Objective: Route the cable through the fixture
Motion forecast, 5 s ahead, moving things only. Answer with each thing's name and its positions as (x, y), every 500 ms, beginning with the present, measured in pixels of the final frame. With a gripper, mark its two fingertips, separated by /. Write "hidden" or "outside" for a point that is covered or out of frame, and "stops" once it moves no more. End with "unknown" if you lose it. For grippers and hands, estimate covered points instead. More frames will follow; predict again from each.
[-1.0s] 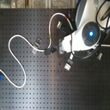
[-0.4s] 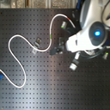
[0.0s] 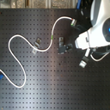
robot's right gripper: (87, 41)/(88, 40) (94, 40)/(95, 39) (94, 40)/(95, 39) (94, 41)/(94, 40) (93, 42)/(94, 41) (93, 45)/(94, 44) (90, 47)/(90, 46) (90, 46)/(89, 45) (90, 47)/(90, 46) (90, 50)/(89, 49) (90, 50)/(89, 49)

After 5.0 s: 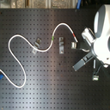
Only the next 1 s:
robot's right gripper: (90, 50)/(89, 49) (89, 49)/(89, 48) (85, 48)/(85, 47)

